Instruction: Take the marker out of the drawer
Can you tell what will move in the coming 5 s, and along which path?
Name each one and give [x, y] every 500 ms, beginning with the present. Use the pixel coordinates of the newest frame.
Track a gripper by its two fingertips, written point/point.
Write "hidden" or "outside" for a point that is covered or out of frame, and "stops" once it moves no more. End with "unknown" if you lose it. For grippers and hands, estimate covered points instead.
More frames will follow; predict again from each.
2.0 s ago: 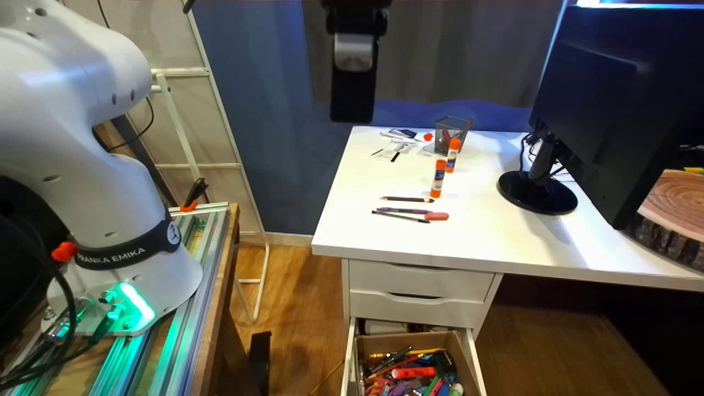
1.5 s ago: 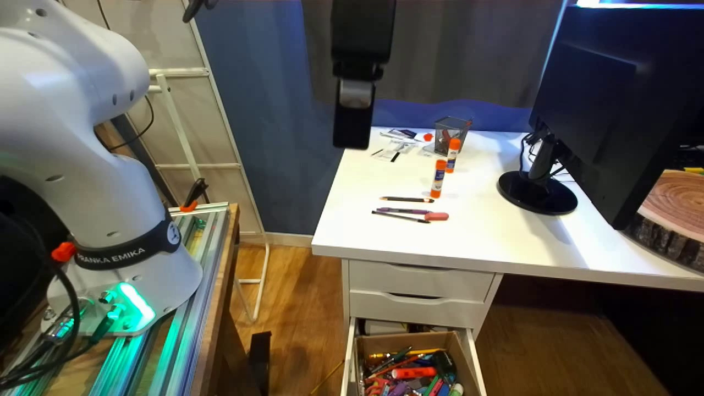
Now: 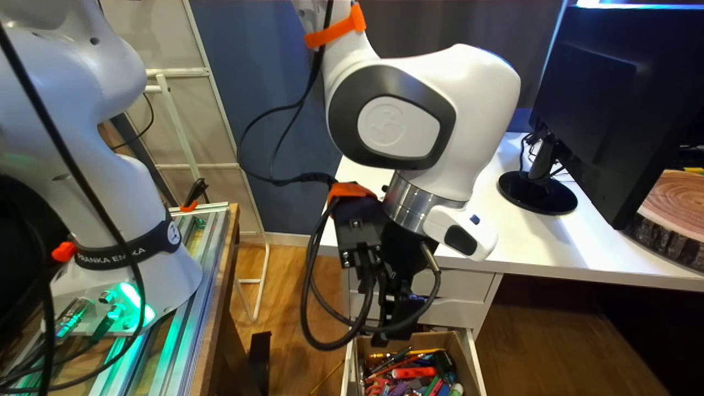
gripper: [379, 344]/[366, 296] [383, 346]/[369, 298] [377, 355]/[364, 308] [390, 370]/[379, 324] [403, 384]/[391, 341] [408, 388]/[396, 348] [407, 379]/[401, 359] [406, 381]/[401, 363] [406, 381]/[401, 366] [404, 379]/[400, 367] [401, 378]/[397, 366]

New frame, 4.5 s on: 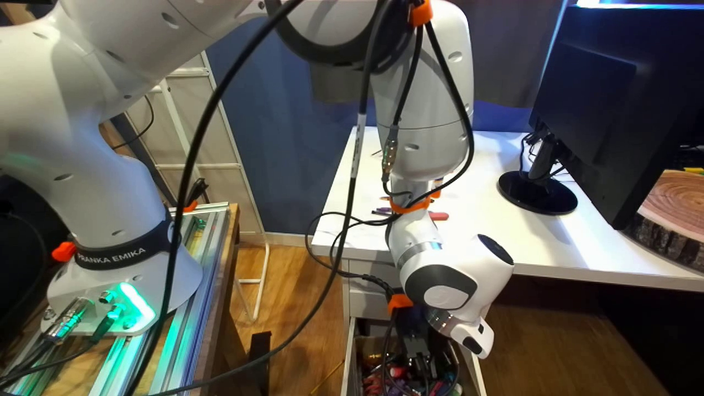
red marker: [414, 373] [411, 369] [414, 366] [419, 359] [421, 350] [420, 339] [420, 314] [423, 278] [425, 256] [434, 227] [444, 200]
gripper: [404, 379]/[400, 367] [401, 378]/[397, 366] [404, 377]/[400, 366] [414, 369]/[409, 358] [406, 362]/[402, 350] [401, 355]/[397, 343] [410, 331]/[406, 318] [412, 262]/[406, 250] [410, 267]/[404, 255] [419, 246]/[413, 235] [432, 198]/[425, 190]

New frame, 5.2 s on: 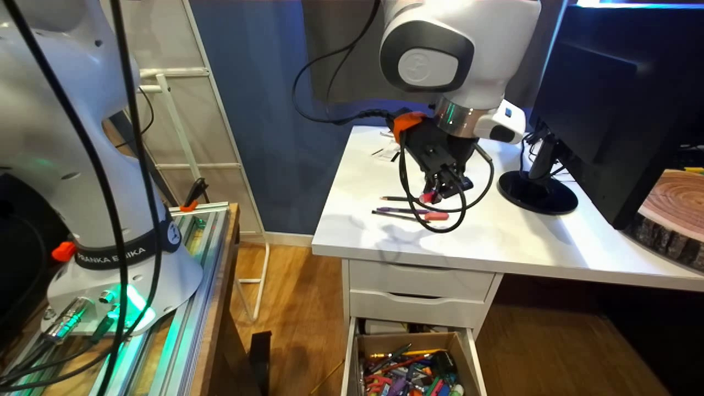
red marker: [447, 194] [454, 211] [451, 219] [450, 226] [451, 235] [459, 246] [463, 252] hidden hidden hidden hidden
gripper: [436, 203]/[429, 195] [444, 219]/[439, 211] [440, 226]/[434, 218] [439, 233]/[433, 226] [445, 237]/[433, 219] [459, 218]/[447, 203] [455, 221]/[444, 208] [452, 225]/[442, 213] [449, 227]/[441, 217] [444, 230]/[439, 223] [441, 227]/[440, 225]

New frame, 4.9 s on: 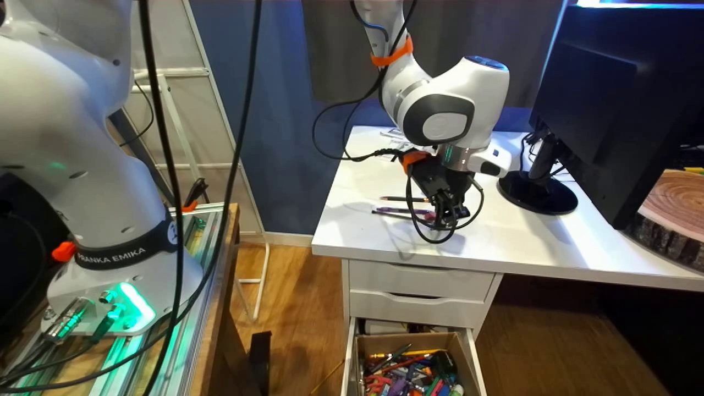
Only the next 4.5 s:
gripper: [441, 228]/[439, 227] [449, 231]/[447, 229] [439, 289]/[437, 287] [400, 322]/[399, 319] [405, 331]/[403, 328] [400, 341]/[399, 338] [406, 365]/[405, 362] [415, 369]/[413, 360] [431, 366]/[420, 334] [426, 356]/[408, 308]

